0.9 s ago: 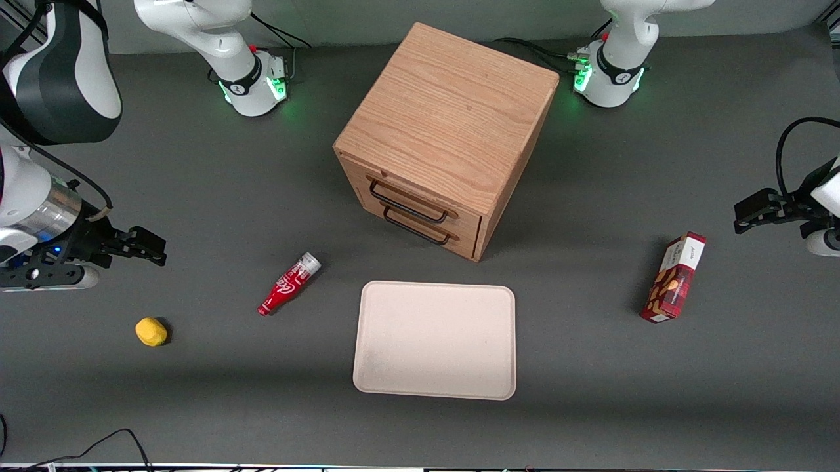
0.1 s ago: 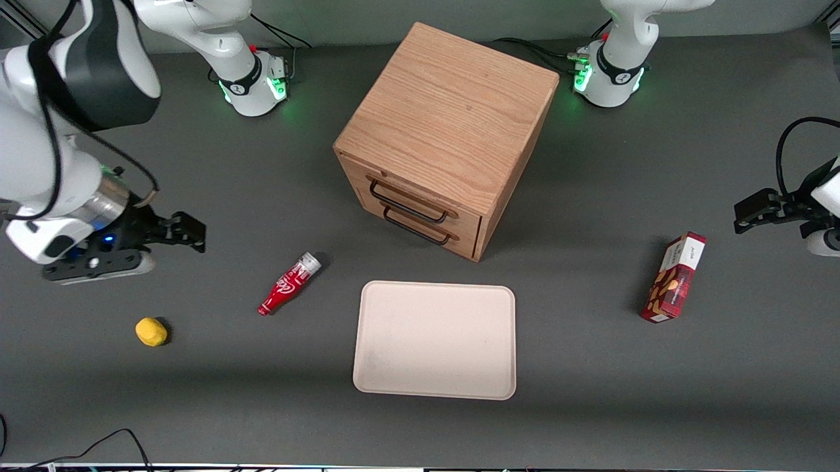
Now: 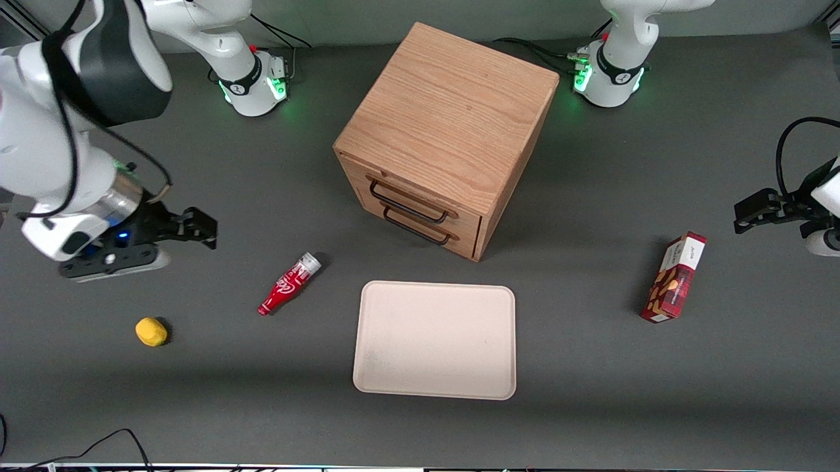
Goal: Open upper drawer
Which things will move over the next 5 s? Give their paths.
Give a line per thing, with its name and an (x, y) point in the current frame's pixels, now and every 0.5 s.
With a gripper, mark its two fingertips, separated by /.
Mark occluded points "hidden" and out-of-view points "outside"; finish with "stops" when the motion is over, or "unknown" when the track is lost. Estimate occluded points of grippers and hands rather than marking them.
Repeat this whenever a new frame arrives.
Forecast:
wooden upper drawer with black handle: (438, 147) (438, 147) (438, 147) (438, 147) (438, 147) (434, 156) (418, 186) (406, 207) (397, 224) (388, 241) (386, 245)
gripper: (163, 254)/(214, 245) (264, 229)/(309, 208) (335, 223)/(368, 190) (373, 232)/(394, 193) (387, 245)/(404, 206) (388, 256)/(403, 217) (361, 292)/(376, 251) (344, 323)/(362, 281) (320, 346)/(343, 305) (304, 353)/(334, 310) (197, 309)/(247, 273)

